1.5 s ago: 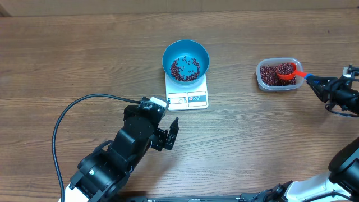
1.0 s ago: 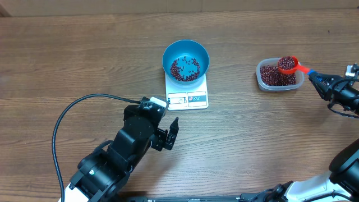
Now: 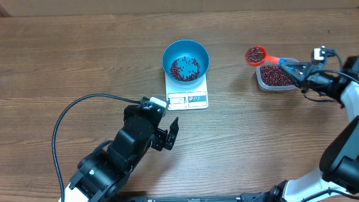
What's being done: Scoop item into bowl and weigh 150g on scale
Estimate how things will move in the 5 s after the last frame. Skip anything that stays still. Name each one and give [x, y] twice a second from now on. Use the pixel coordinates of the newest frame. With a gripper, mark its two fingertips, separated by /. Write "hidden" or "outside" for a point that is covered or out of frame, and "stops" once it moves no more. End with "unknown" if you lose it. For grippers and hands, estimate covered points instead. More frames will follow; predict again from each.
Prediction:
red measuring scoop with blue handle: [260, 57] [237, 57] [214, 57] [204, 57] [196, 55] [197, 54] [196, 52] [196, 51] [195, 50] [195, 49] [196, 41]
robot's right gripper: [279, 66]/[279, 66] [254, 62]/[254, 62] [235, 62]/[235, 62] [224, 61]/[224, 61] [216, 59]/[216, 59] [215, 58]/[215, 58] [215, 58]/[215, 58] [215, 57]/[215, 57] [215, 56]/[215, 56] [215, 58]/[215, 58] [217, 47]/[217, 47]

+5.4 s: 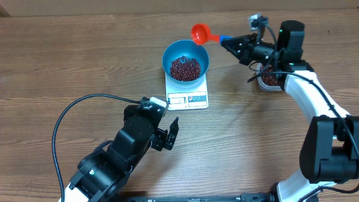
red measuring scoop with blue handle: [205, 35] [256, 25] [279, 53] [294, 71] [291, 77] [284, 78] [280, 78] [277, 77] [279, 76] [280, 79] [284, 77]
robot's right gripper: [226, 42]/[226, 42] [277, 37]/[277, 37] [295, 61]/[295, 61] [308, 81]/[308, 81] [294, 82]/[294, 82] [288, 82]/[288, 82] [282, 82]/[282, 82] [278, 80]/[278, 80] [286, 81]/[286, 81] [290, 85]/[290, 85] [297, 84]/[297, 84]

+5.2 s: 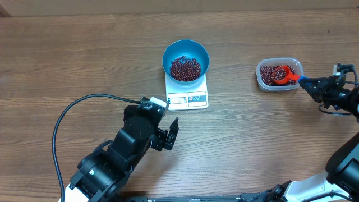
red measuring scoop with blue handle: [285, 76] [291, 70] [291, 65] [271, 57] [241, 50] [209, 54] [194, 57] [189, 56] [190, 54] [189, 53] [189, 51]
robot's right gripper: [301, 83]/[301, 83] [307, 80]/[307, 80] [308, 76]/[308, 76] [291, 67]/[291, 67] [259, 57]/[259, 57] [229, 59]/[229, 59] [213, 60]/[213, 60] [209, 60]/[209, 60] stops

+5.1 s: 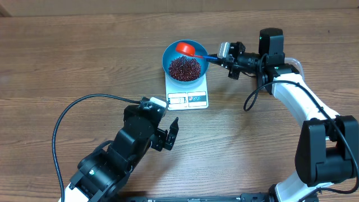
red measuring scoop with blue handle: [189, 50] [190, 53] [204, 55] [231, 57] [257, 60] [274, 64] [281, 69] [289, 75] [288, 76] [285, 76] [283, 76]
robot's left gripper: [147, 106]/[177, 120] [147, 106]/[177, 120] [147, 106]/[176, 120] [147, 106]/[176, 120] [147, 106]/[177, 120] [147, 106]/[177, 120] [147, 106]/[176, 120] [147, 106]/[177, 120] [148, 106]/[178, 120] [152, 108]/[180, 121] [156, 108]/[183, 121]
robot's right gripper: [209, 59]/[209, 59] [209, 59]/[209, 59] [214, 55]/[214, 55] [256, 49]/[256, 49] [278, 62]/[278, 62] [296, 71]/[296, 71] [306, 79]/[306, 79] [298, 80]/[298, 80] [295, 80]/[295, 80] [290, 80]/[290, 80] [288, 80]/[288, 80]

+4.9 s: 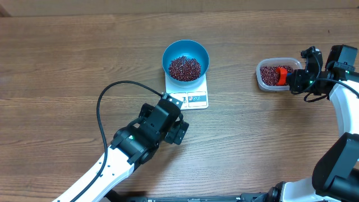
red measuring scoop with blue handle: [283, 76] [282, 76] [281, 76] [278, 76] [275, 76] [273, 75] [278, 76] [280, 73] [282, 68] [285, 58] [267, 54]
robot's left gripper: [156, 110]/[182, 122] [160, 101]/[187, 114] [164, 94]/[191, 106] [162, 92]/[191, 105] stops
robot's right gripper: [288, 80]/[288, 80] [288, 80]/[288, 80] [287, 81]/[287, 81] [287, 81]/[287, 81] [280, 80]/[280, 80] [278, 80]/[278, 80] [290, 81]/[290, 81] [297, 79]/[297, 79] [301, 77]/[301, 77] [306, 70]/[306, 70] [286, 65]/[286, 65]

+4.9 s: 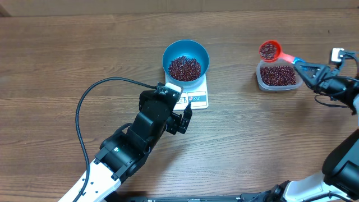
red measuring scoop with blue handle: [275, 53] [234, 58] [209, 60] [192, 62] [189, 61] [189, 58] [190, 53] [192, 47] [223, 40] [271, 60] [286, 73]
robot's right gripper: [293, 66]/[293, 66] [255, 66]/[255, 66] [226, 65]/[226, 65] [208, 65]/[208, 65] [207, 65]/[207, 65] [207, 64]/[207, 64] [209, 58]/[209, 58] [211, 54]/[211, 54] [239, 49]/[239, 49] [288, 70]/[288, 70] [297, 77]/[297, 77]

